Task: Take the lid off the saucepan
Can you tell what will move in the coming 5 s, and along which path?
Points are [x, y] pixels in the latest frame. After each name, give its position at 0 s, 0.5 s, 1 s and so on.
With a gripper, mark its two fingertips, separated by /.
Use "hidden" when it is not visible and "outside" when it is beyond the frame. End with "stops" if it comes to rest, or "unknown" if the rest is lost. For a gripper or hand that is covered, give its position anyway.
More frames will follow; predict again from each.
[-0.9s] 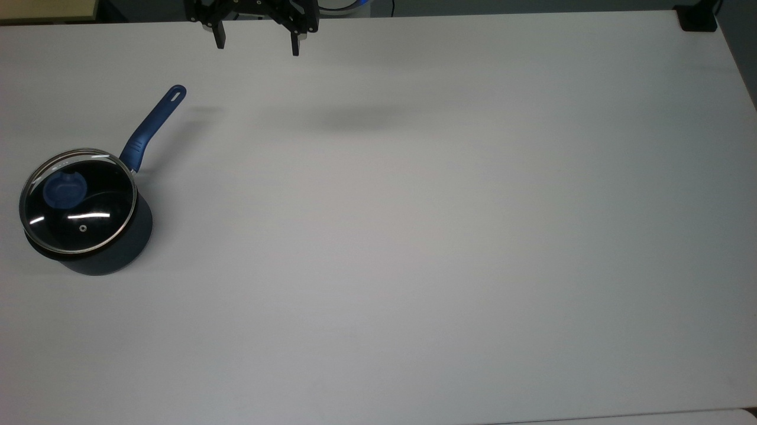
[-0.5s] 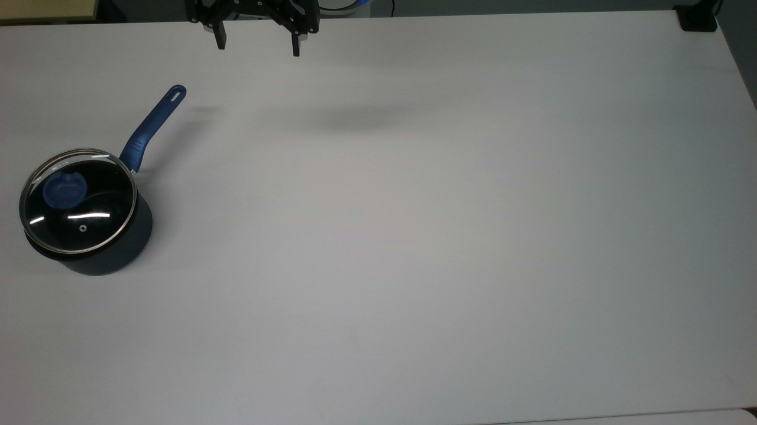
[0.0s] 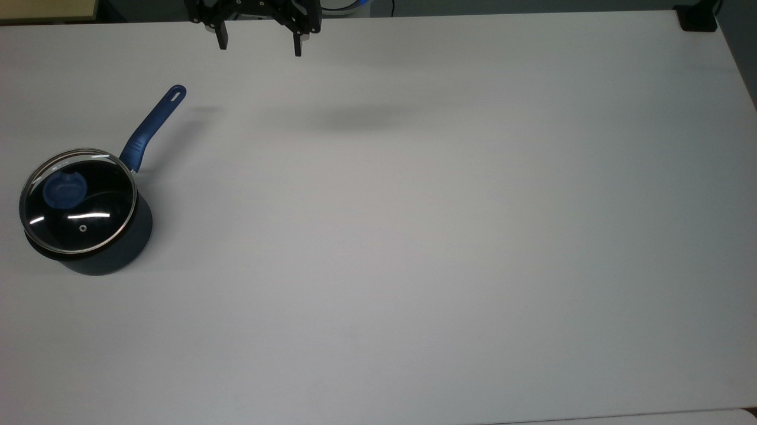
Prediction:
glass lid with blue knob: [78, 201] [78, 201] [78, 201] [78, 201] [78, 201] [74, 199] [76, 194] [140, 171] [264, 149] [288, 178] [291, 181]
gripper: [227, 45]/[295, 52] [198, 48]/[267, 44] [114, 102]/[181, 109] [60, 156]/[108, 185] [44, 163]/[85, 196] [48, 169]/[88, 199] [46, 173]/[75, 196] [113, 143]/[149, 163] [250, 125]/[285, 137] [275, 156]/[307, 169] [258, 123]/[306, 151]

